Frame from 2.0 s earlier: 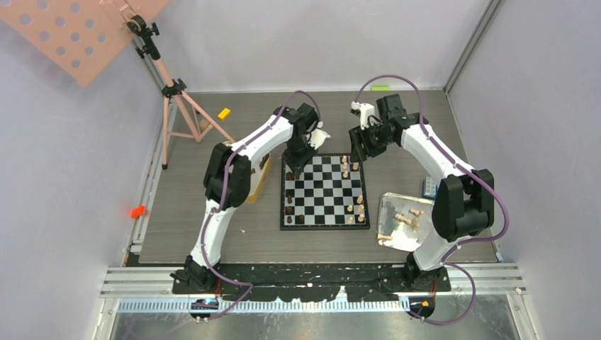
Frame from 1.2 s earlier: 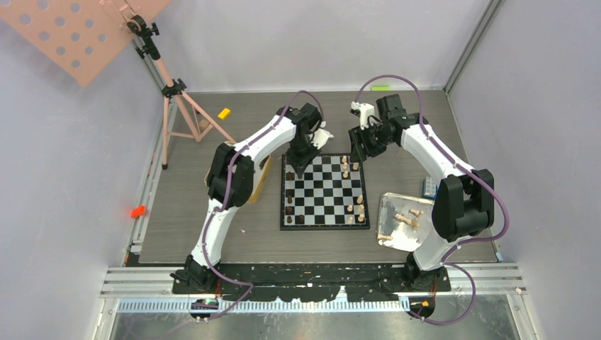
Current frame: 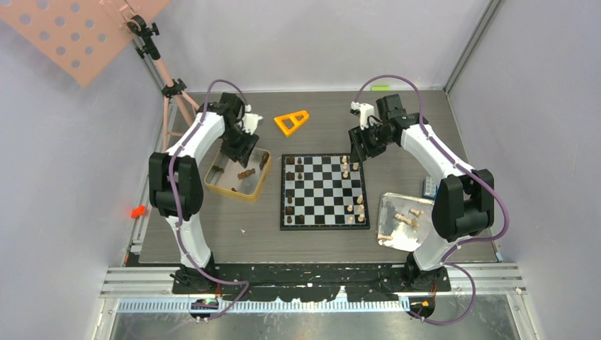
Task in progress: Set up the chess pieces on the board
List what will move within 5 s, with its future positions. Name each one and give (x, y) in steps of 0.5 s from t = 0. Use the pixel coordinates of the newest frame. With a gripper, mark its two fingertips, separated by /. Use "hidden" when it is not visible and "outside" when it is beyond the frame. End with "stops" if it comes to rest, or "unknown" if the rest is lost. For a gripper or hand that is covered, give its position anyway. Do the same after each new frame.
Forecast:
tall dark brown chess piece: (246, 174) (246, 173) (246, 171) (246, 164) (272, 161) (298, 162) (300, 164) (302, 162) (315, 164) (300, 178) (299, 178)
robot's left gripper: (237, 161)/(247, 166) (237, 170)/(246, 175) (239, 172)/(242, 174) (240, 171)/(243, 173) (272, 162)/(274, 165) (294, 168)/(295, 171) (295, 168)/(296, 172) (291, 174)/(293, 177) (260, 168)/(263, 170) (243, 162)/(246, 164) (243, 162)/(247, 164)
robot's right gripper: (351, 161)/(362, 156) (351, 161)/(362, 156) (351, 162)/(361, 157) (349, 161)/(359, 157) (322, 146)/(328, 143) (301, 161)/(306, 158) (300, 160)/(302, 160) (308, 156)/(310, 156) (311, 165)/(313, 164) (298, 182)/(300, 180) (298, 184)/(300, 181)

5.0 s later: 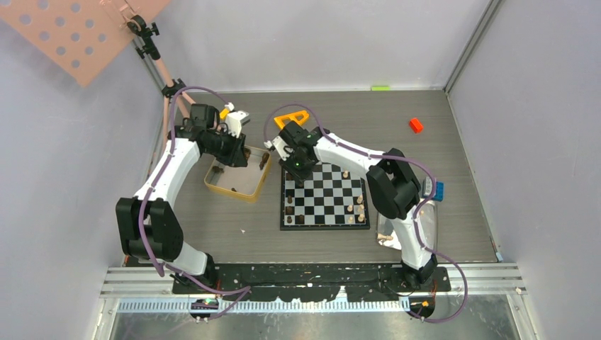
tall dark brown chess piece: (299, 178) (298, 180) (297, 180) (297, 180) (297, 180) (297, 180) (300, 169) (302, 159) (302, 159) (304, 158) (309, 150)
robot's left gripper: (243, 162)/(247, 164) (244, 162)/(247, 164) (244, 162)/(247, 164) (244, 162)/(248, 164) (245, 163)/(248, 164) (247, 163)/(250, 164) (277, 164)/(279, 167) (300, 164)/(302, 167) (299, 162)/(301, 165) (298, 161)/(300, 165) (288, 145)/(298, 155)
robot's right gripper: (298, 184)/(300, 181) (297, 184)/(299, 182) (297, 186)/(300, 182) (298, 186)/(301, 182) (298, 186)/(301, 183) (296, 188)/(302, 180) (309, 144)/(318, 141) (303, 151)/(308, 153) (301, 155)/(306, 158) (300, 157)/(302, 158) (310, 150)/(311, 152)

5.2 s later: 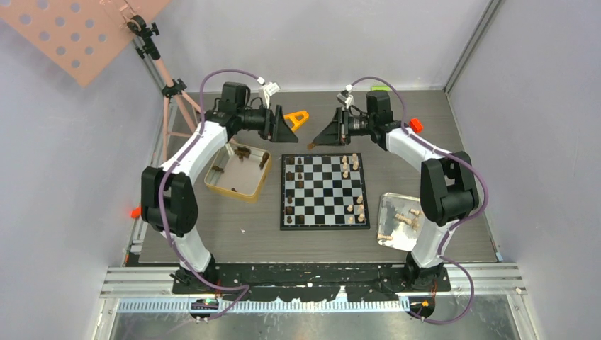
tall dark brown chess piece: (312, 146) (310, 139) (310, 136) (311, 133) (311, 134) (312, 135) (310, 139) (301, 150) (299, 180) (295, 186) (293, 174)
robot's left gripper: (291, 137)/(299, 140) (307, 137)/(308, 134) (307, 135)/(308, 133) (308, 135)/(308, 133) (308, 135)/(308, 134) (309, 137)/(309, 136) (308, 140)/(308, 140) (298, 143)/(299, 143) (296, 181)/(296, 182) (293, 188)/(294, 188) (294, 172)/(294, 173)
robot's right gripper: (314, 142)/(315, 143) (313, 135)/(314, 137) (314, 132)/(315, 133) (314, 130)/(314, 132) (313, 131)/(314, 132) (313, 131)/(314, 133) (320, 132)/(322, 135) (343, 126)/(346, 129) (358, 135)/(362, 136) (366, 136)/(370, 136) (366, 136)/(370, 137)

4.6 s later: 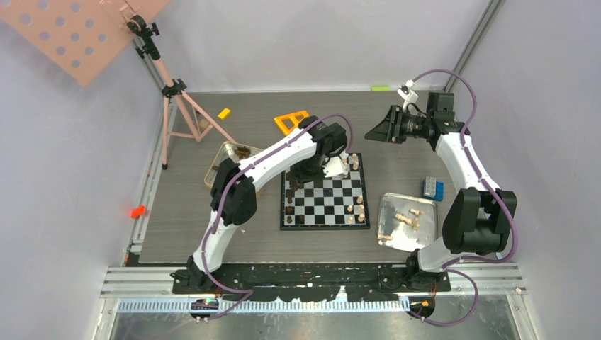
tall dark brown chess piece: (294, 185) (292, 169) stops
robot's left gripper: (292, 185)/(292, 186) (293, 166)/(293, 166) (284, 162)/(284, 162) (284, 167)/(284, 167) (287, 166)/(287, 167) (289, 166)/(289, 167) (288, 165)/(289, 169) (286, 163)/(287, 168) (252, 149)/(258, 155) (235, 152)/(244, 156) (239, 153)/(246, 156)

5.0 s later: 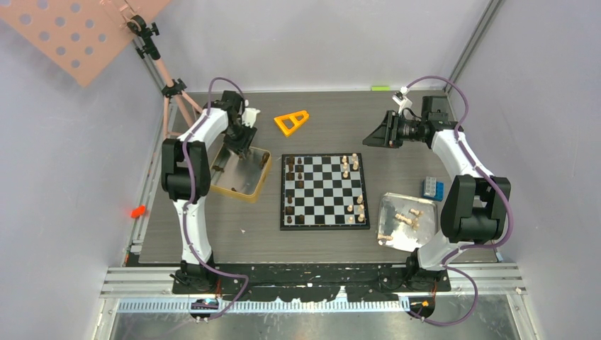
dark brown pawn: (243, 153) (247, 154) (254, 155) (268, 166) (285, 180) (299, 193) stops
robot's left gripper: (239, 153)/(246, 156) (240, 155)/(242, 156) (246, 151)/(248, 151) (297, 179)/(298, 181) (299, 191)/(299, 192) (299, 192)/(299, 194) (298, 192)/(299, 194) (297, 190)/(299, 194) (296, 188)/(300, 195) (260, 154)/(268, 163) (223, 157)/(232, 168)

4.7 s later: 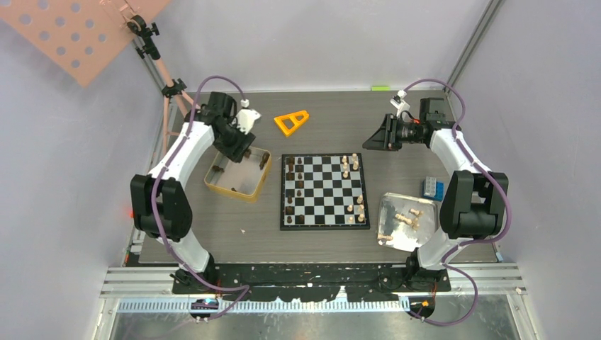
slender dark brown chess piece: (218, 169) (218, 169) (217, 169) (216, 168) hidden hidden hidden hidden (248, 171) (293, 188) (293, 195)
robot's left gripper: (231, 152)/(242, 160) (224, 161)/(229, 173) (222, 164)/(224, 174) (219, 167)/(219, 172) (220, 168)/(220, 170) (218, 161)/(218, 170) (217, 161)/(216, 169) (222, 167)/(222, 169) (263, 166)/(263, 168) (301, 186)/(300, 188) (305, 200)/(305, 202)

